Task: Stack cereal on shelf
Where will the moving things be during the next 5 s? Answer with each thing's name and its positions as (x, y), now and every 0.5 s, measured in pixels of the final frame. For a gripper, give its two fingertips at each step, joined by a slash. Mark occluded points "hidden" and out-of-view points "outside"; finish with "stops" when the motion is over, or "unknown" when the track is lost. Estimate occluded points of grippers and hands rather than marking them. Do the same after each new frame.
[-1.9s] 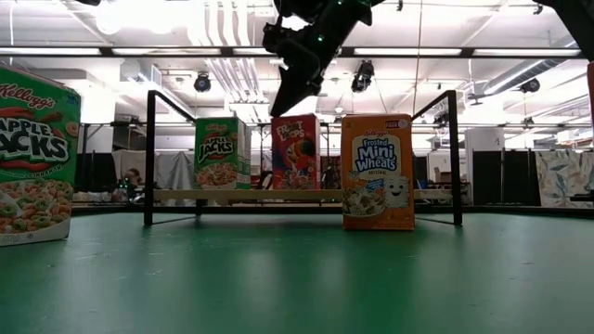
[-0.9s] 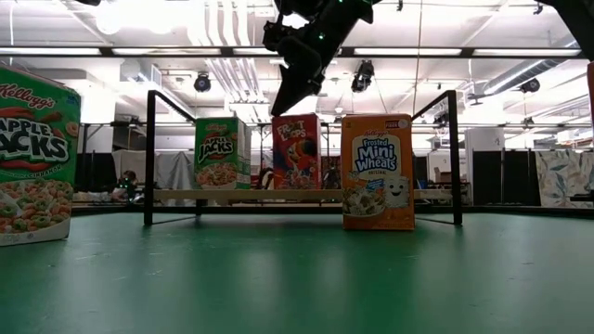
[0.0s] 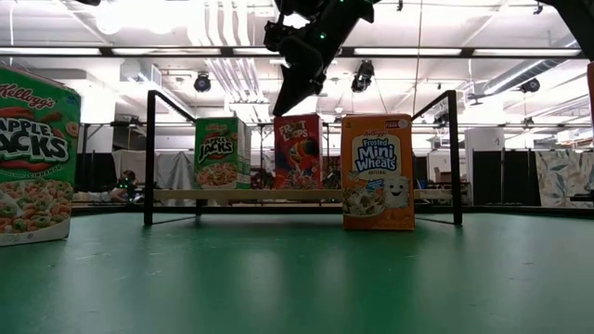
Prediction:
robot's right gripper: (275, 117)/(275, 117) (278, 118)/(278, 118) (290, 95)/(290, 95) (335, 119)/(335, 119) (320, 123)/(320, 123) (319, 122)/(319, 122) (319, 122)/(319, 122) (329, 126)/(329, 126) (320, 130)/(320, 130) (320, 126)/(320, 126) (315, 99)/(315, 99)

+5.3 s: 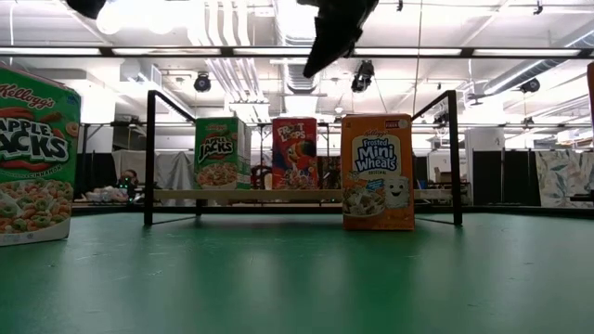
orange Mini Wheats cereal box: (378, 172) (378, 172) (378, 172) (378, 172) (378, 172) (366, 114) (362, 86) (361, 118) (362, 143) (363, 154) (363, 156)
robot's right gripper: (305, 78)/(305, 78) (349, 81)/(349, 81) (377, 86)/(372, 93) (376, 118)/(370, 127) (377, 135)/(372, 139) (373, 90)/(369, 99) (357, 56)/(355, 61) (355, 100)/(353, 103) (357, 118)/(354, 120) (359, 134)/(356, 135) (359, 134)/(356, 135)

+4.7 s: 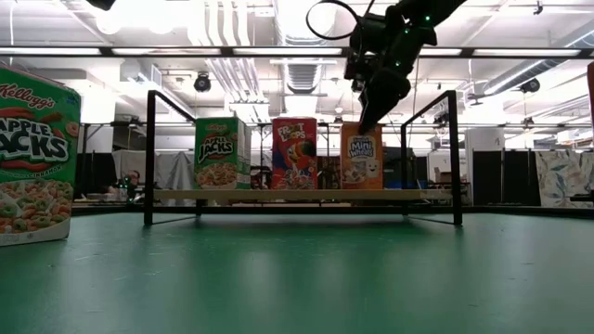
robot's right gripper: (358, 133)/(355, 135) (359, 134)/(356, 135) (361, 135)/(358, 136) (361, 131)/(357, 134) (346, 56)/(349, 71) outside/(474, 1) outside outside outside outside outside

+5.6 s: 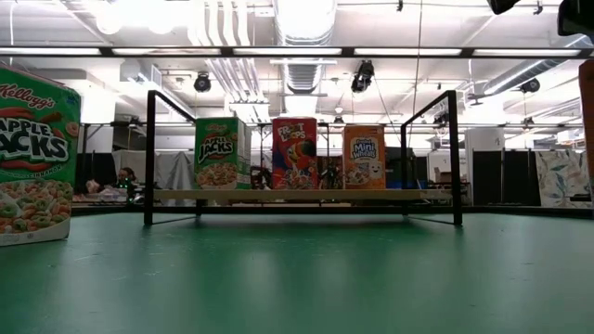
orange Mini Wheats cereal box: (589, 125) (547, 89) (394, 63) (384, 98) (374, 133) (369, 147) (369, 148) (369, 148) stops
robot's right gripper: outside outside/(584, 43) (388, 11)/(388, 34) (365, 89)/(357, 91) (365, 118)/(358, 118) (364, 119)/(357, 120) (364, 121)/(357, 121) (364, 123)/(357, 123) (369, 132)/(362, 132) (367, 134)/(360, 133) (364, 133)/(357, 133)

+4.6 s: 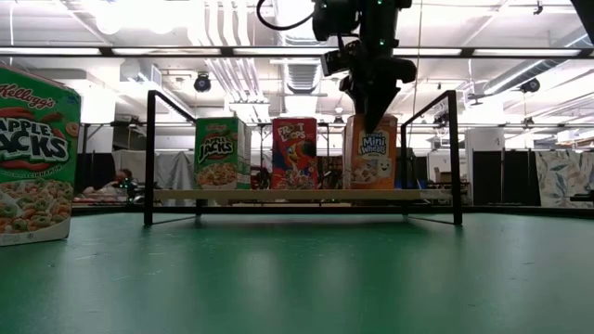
robot's right gripper: (367, 134)/(360, 133) (364, 133)/(356, 133) (363, 124)/(354, 125) (337, 99)/(334, 100) (351, 120)/(351, 120) (358, 121)/(358, 121) (357, 119)/(357, 119) (345, 84)/(345, 84) (320, 27)/(320, 27) (325, 16)/(325, 16) outside

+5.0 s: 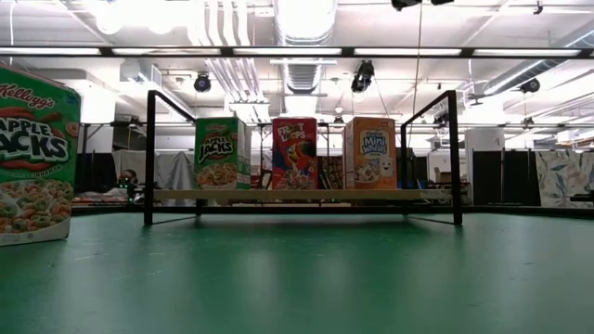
green Apple Jacks cereal box: (33, 157) (33, 157) (33, 157) (34, 156) (32, 155) (144, 65) (219, 96) (216, 118) (212, 140) (213, 145) (214, 146)
robot's left gripper: outside (22, 82)/(52, 73) (20, 104)/(53, 95) (16, 114)/(47, 104) (12, 113)/(33, 106) (138, 31)/(141, 13) (223, 65)/(217, 63) (216, 102)/(209, 100) (218, 116)/(210, 115) (218, 111)/(209, 110) (233, 80)/(227, 76)
robot's right gripper: outside outside outside outside outside outside (383, 1)/(383, 1) (385, 8)/(385, 8) stops

